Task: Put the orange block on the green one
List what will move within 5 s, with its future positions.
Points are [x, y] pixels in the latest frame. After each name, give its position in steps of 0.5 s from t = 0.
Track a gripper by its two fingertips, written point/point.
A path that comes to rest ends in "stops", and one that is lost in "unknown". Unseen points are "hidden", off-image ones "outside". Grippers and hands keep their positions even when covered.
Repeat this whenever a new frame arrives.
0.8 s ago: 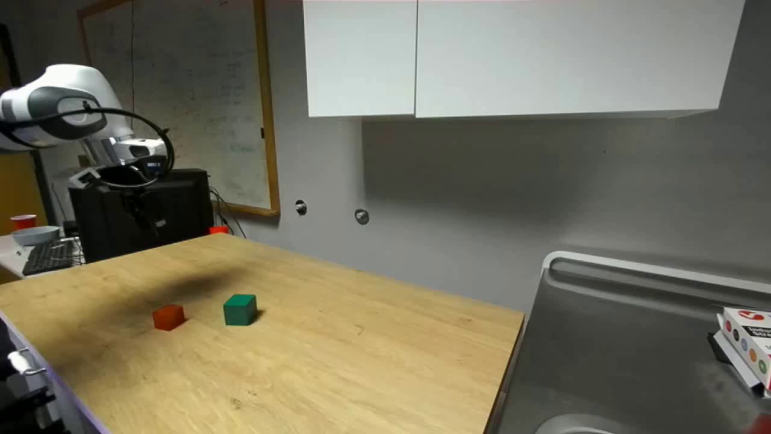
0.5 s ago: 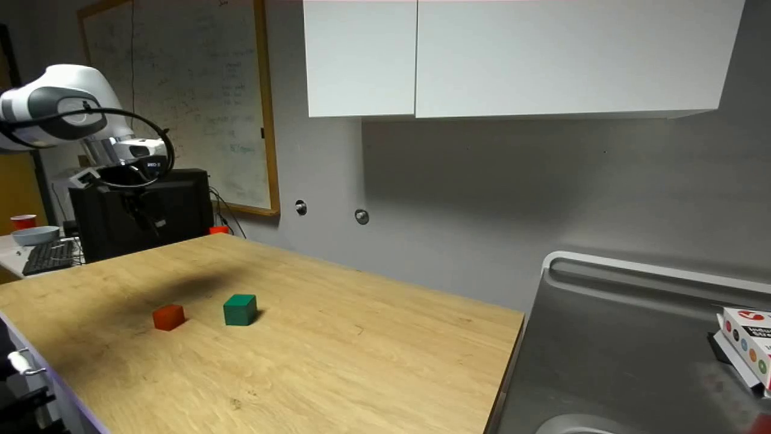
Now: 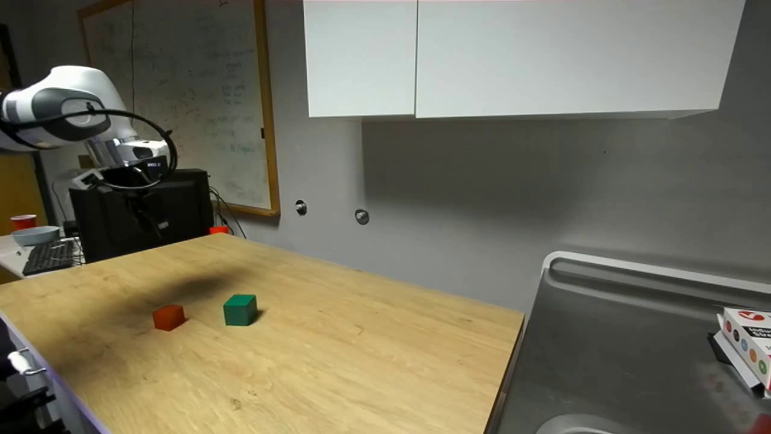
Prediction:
orange block: [169, 317] [169, 317] [169, 317] [169, 317] [169, 317] [172, 313] [189, 300] [214, 286] [229, 286] [233, 295] [237, 294]
gripper: [166, 236]/[150, 231] [173, 264]/[162, 254] [151, 303]/[153, 284] [157, 315]/[163, 293] [169, 320]/[174, 299] [174, 323]/[176, 313] [193, 311]/[196, 301] [221, 293]/[225, 283] [233, 296]/[238, 285] [236, 308]/[242, 297] [240, 307]/[244, 296]

